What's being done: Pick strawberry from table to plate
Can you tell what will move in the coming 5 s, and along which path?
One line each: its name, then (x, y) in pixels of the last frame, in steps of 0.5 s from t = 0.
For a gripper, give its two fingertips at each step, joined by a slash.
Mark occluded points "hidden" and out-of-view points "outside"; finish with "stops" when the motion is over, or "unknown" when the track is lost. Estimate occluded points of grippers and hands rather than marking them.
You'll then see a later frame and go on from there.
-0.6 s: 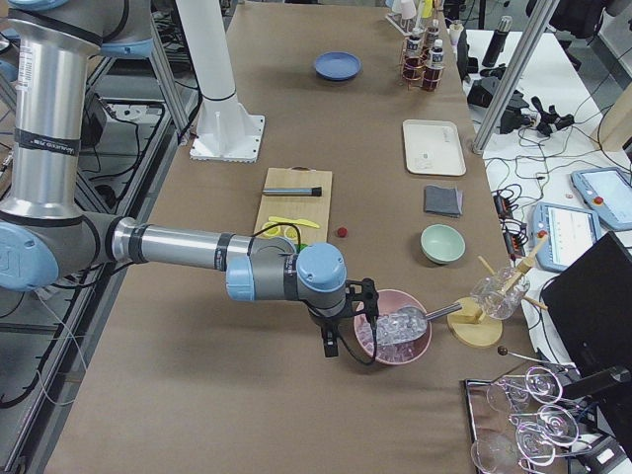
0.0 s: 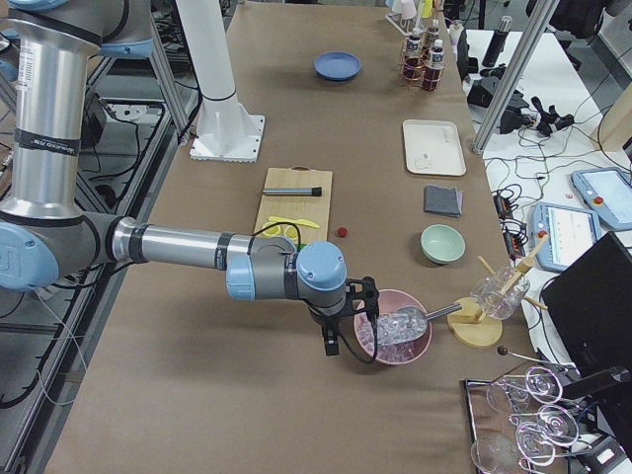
blue plate: (337, 66) (337, 66) (337, 66) (337, 66) (337, 66) (337, 66) (340, 69) (344, 74) (348, 78) (339, 111) (328, 130)
left gripper (near arm): (333, 355)/(332, 349) (330, 354)/(329, 348) (328, 354)/(327, 348) (327, 353)/(326, 347) (327, 352)/(326, 347) (328, 352)/(327, 346) (337, 336)/(336, 330) (349, 314)/(348, 308) (361, 292)/(360, 287) (358, 259)/(358, 253) (349, 243)/(349, 237)
right gripper (far arm): outside outside (345, 19)/(345, 16) (344, 26)/(344, 22) (343, 39)/(343, 36) (342, 53)/(342, 49) (343, 59)/(343, 55) (346, 62)/(346, 59) (348, 66)/(348, 63) (337, 98)/(337, 95) (326, 116)/(326, 113)

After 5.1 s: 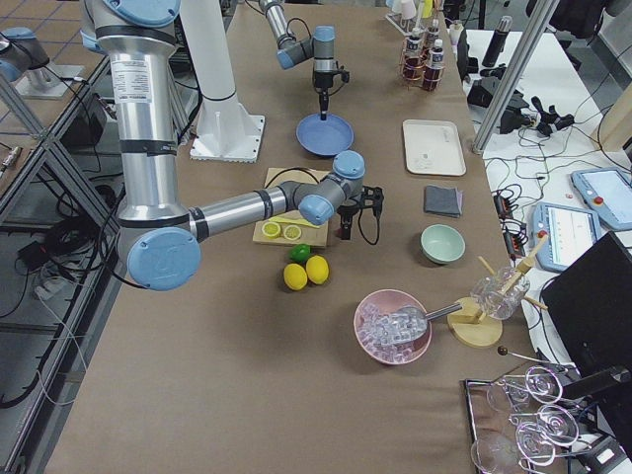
red strawberry: (342, 232) (342, 232) (344, 224) (343, 181) (334, 158) (323, 147) stops
left gripper (near arm): (346, 239)/(346, 233) (343, 236)/(343, 231) (344, 226)/(344, 221) (343, 183)/(343, 179) (334, 160)/(335, 156) (321, 150)/(324, 146) (327, 155)/(329, 151) (341, 171)/(342, 166) (368, 268)/(368, 262) (370, 312)/(369, 305) (370, 330)/(369, 323)
right gripper (far arm): (323, 119)/(323, 117) (322, 122)/(322, 119) (324, 120)/(324, 116) (344, 92)/(344, 88) (353, 75)/(353, 71) (355, 66)/(355, 62) (358, 57)/(358, 53) (362, 48)/(362, 44) (368, 15)/(368, 12) outside outside

